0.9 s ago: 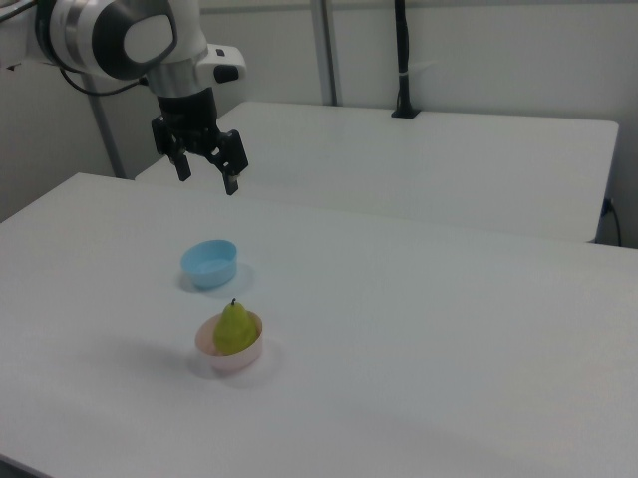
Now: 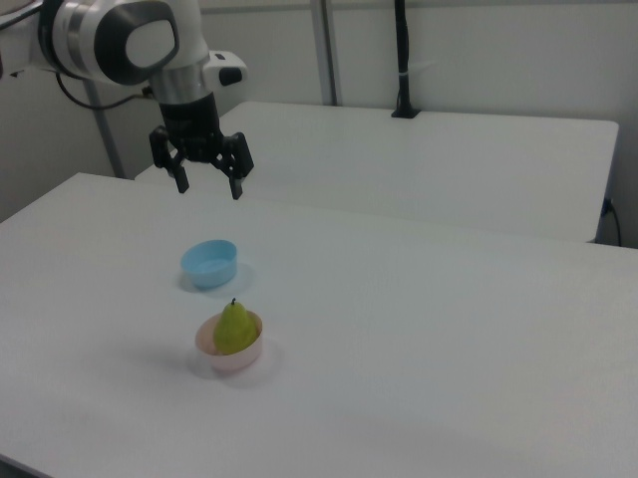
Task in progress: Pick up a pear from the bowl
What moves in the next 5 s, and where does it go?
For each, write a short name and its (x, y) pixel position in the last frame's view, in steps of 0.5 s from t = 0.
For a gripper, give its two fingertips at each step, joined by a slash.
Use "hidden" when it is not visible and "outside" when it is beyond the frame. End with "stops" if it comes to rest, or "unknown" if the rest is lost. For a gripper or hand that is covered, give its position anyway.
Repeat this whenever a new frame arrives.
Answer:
green pear: (234, 330) (234, 330) (234, 330) (234, 330) (232, 316) (229, 295) (244, 285) (298, 296) (353, 306) (369, 326) (375, 332)
gripper: (237, 196)/(188, 191) (253, 264)/(205, 265) (253, 306)/(207, 306) (250, 319)/(211, 319) (246, 317)/(222, 318) (242, 306)/(218, 306) (246, 258)/(220, 260) (314, 236)/(287, 240) (367, 293)/(340, 290) (387, 320)/(361, 317) (387, 323)/(360, 320)

